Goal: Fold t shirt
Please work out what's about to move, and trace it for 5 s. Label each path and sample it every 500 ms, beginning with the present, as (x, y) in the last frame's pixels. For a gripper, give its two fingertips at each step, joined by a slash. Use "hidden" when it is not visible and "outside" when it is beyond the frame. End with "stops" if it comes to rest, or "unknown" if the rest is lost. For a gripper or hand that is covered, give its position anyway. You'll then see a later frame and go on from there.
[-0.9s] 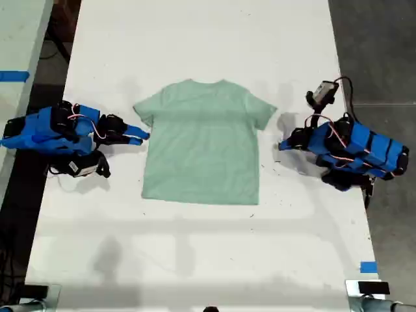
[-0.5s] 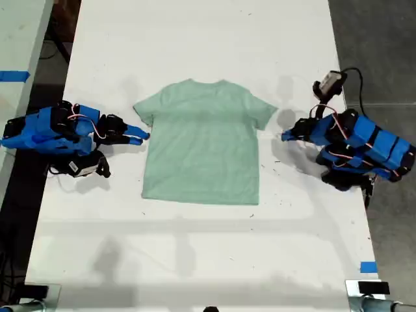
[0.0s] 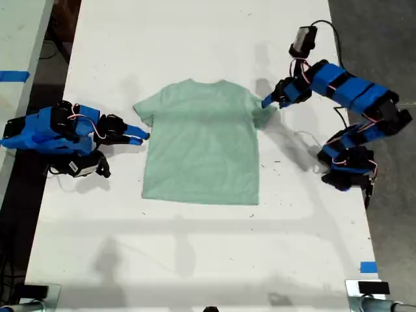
robot's right gripper: (278, 102)/(289, 105) (270, 103)/(271, 103) (219, 121)/(220, 121) (261, 95)/(272, 96) (279, 141)/(279, 141) (281, 147)/(281, 147) (281, 150)/(281, 150) stops

